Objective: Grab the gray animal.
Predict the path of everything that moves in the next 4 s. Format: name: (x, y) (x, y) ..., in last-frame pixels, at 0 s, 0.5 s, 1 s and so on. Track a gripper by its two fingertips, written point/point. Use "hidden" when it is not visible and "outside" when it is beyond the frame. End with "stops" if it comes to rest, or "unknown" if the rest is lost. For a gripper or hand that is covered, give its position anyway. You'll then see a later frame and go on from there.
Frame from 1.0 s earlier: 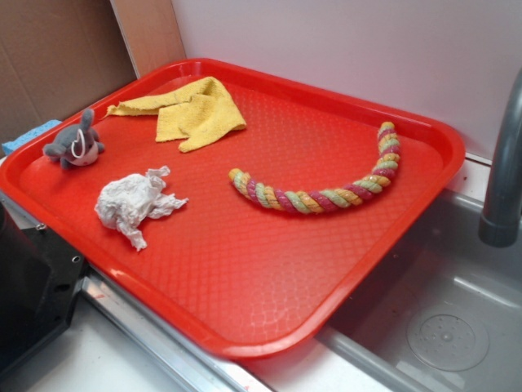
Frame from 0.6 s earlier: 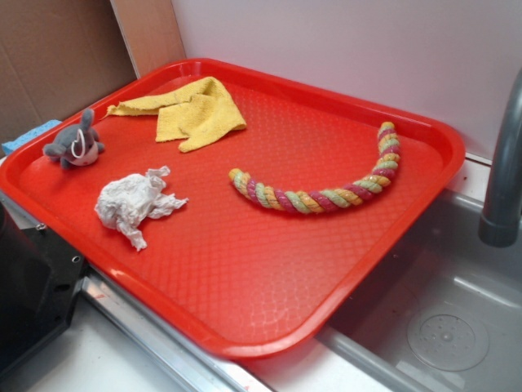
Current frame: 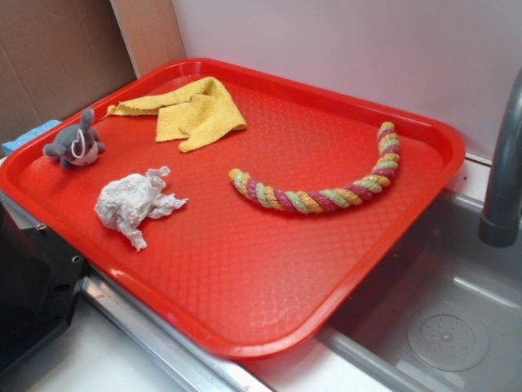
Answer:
gray plush animal: (76, 144) (76, 144) (76, 144) (76, 144) (75, 145) (74, 143) (85, 108) (106, 47) (123, 11)
robot's right gripper: outside (21, 40)/(93, 15) (29, 72)/(93, 45) (35, 126)/(93, 104) (45, 154)/(100, 134) (58, 156)/(95, 142) (78, 122)/(118, 114) (107, 65)/(151, 59) outside

